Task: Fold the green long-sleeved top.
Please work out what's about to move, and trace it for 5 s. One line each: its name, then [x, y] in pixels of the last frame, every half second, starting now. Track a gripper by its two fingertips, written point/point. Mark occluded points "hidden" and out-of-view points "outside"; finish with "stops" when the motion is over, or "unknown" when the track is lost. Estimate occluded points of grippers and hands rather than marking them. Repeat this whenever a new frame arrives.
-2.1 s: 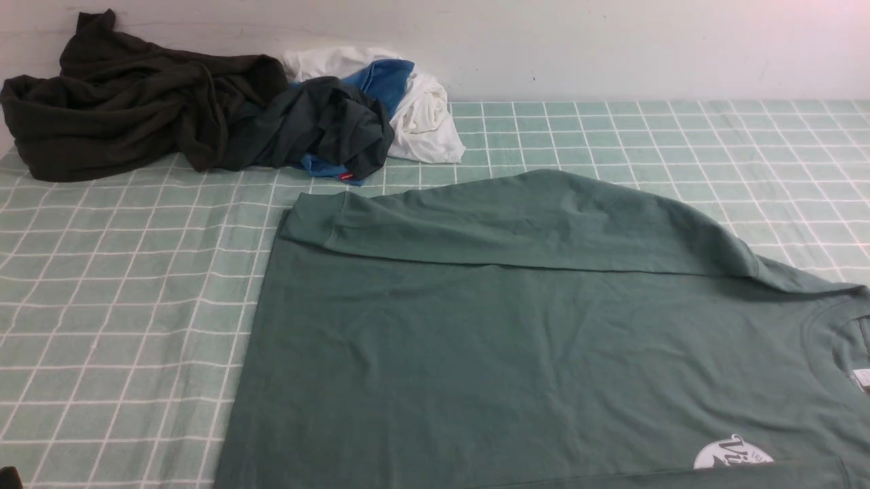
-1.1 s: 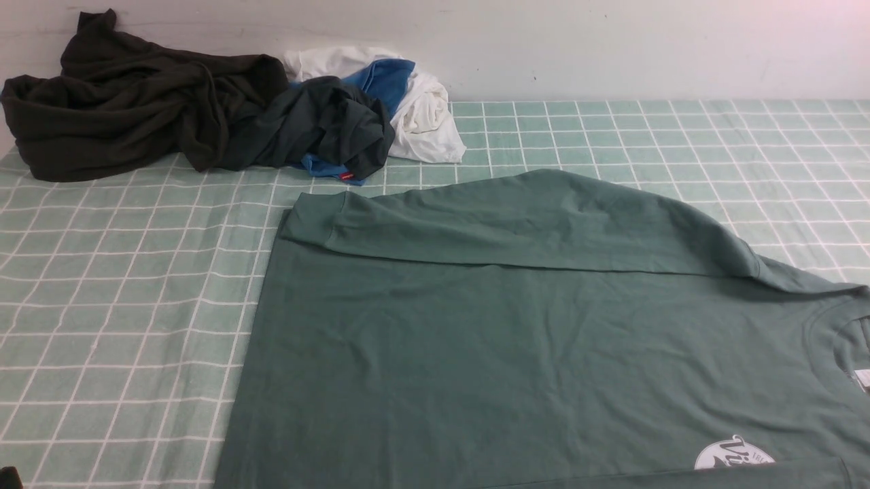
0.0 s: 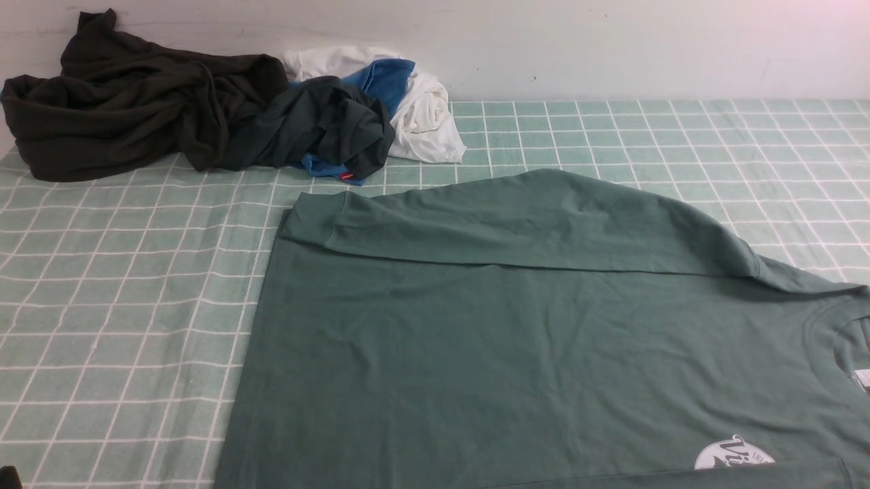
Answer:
robot's left gripper: [14, 484]/[14, 484] [75, 472]/[75, 472] [50, 435]/[51, 435] [53, 392]/[54, 393] outside outside [306, 322]/[308, 325] [330, 270]/[338, 278] [286, 195]/[321, 205] [313, 204]/[338, 209] [332, 147]/[334, 148]
robot's right gripper: outside outside outside [856, 330]/[856, 330] outside [795, 467]/[795, 467] [808, 393]/[808, 393] [851, 362]/[851, 362] [815, 371]/[815, 371] [791, 385]/[791, 385] [779, 381]/[779, 381]

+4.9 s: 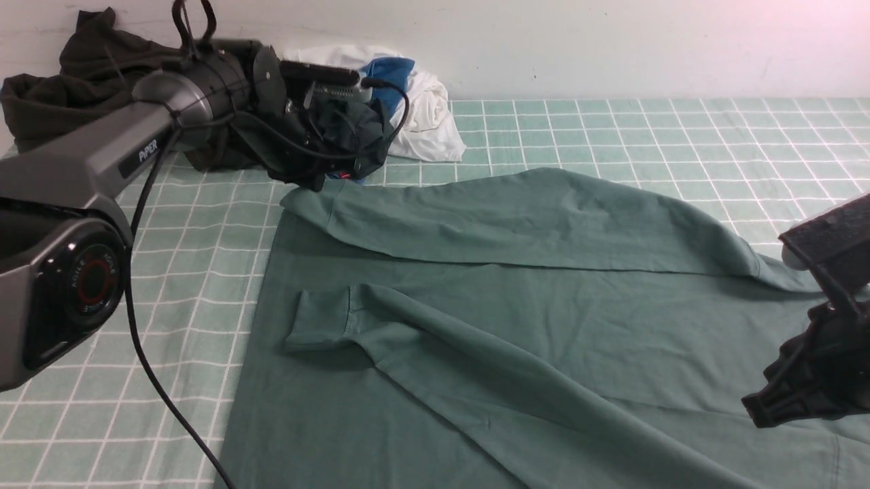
green long-sleeved top: [544, 348] [536, 348] [537, 359] [538, 367] [538, 367] [525, 375] [511, 383] [508, 384] [508, 383] [492, 327] [500, 317]
robot's left gripper: [325, 181]/[326, 181] [287, 147]/[291, 148] [239, 434]/[273, 449] outside outside outside outside outside outside [214, 205]/[216, 206] [226, 184]/[248, 200]
robot's right gripper: [781, 381]/[781, 381] [782, 370]/[782, 370] [781, 403]/[781, 403] outside outside [808, 484]/[809, 483] outside outside outside [698, 240]/[699, 237] [707, 207]/[739, 188]

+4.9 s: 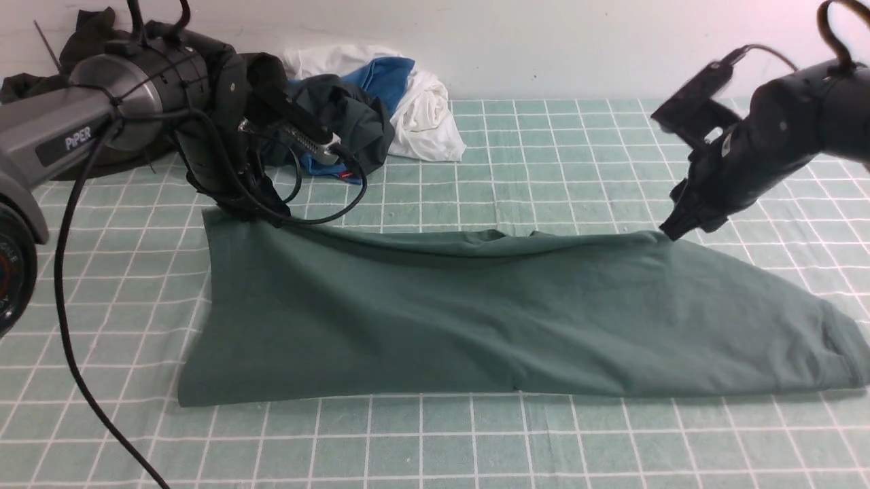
green long-sleeved top: [500, 316] [500, 318] [500, 319] [511, 311] [505, 290] [435, 319] stops
robot's left gripper: [239, 201]/[251, 212] [236, 173]/[269, 185] [295, 202]/[295, 202] [233, 93]/[233, 93] [30, 160]/[30, 160] outside outside outside stops
robot's right gripper: [684, 219]/[703, 202] [810, 291]/[862, 288] [802, 340]/[851, 343] outside [548, 98]/[550, 97] [280, 243]/[305, 229] [366, 336]/[401, 306] [384, 201]/[418, 170] [640, 211]/[641, 210] [837, 289]/[837, 289] outside

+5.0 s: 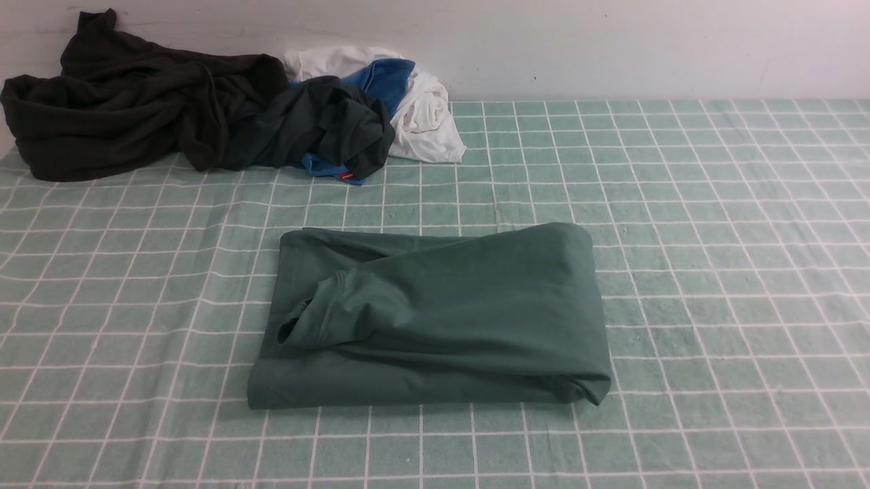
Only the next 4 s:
robot's left gripper: outside outside outside outside outside outside [21, 482]/[21, 482] stops

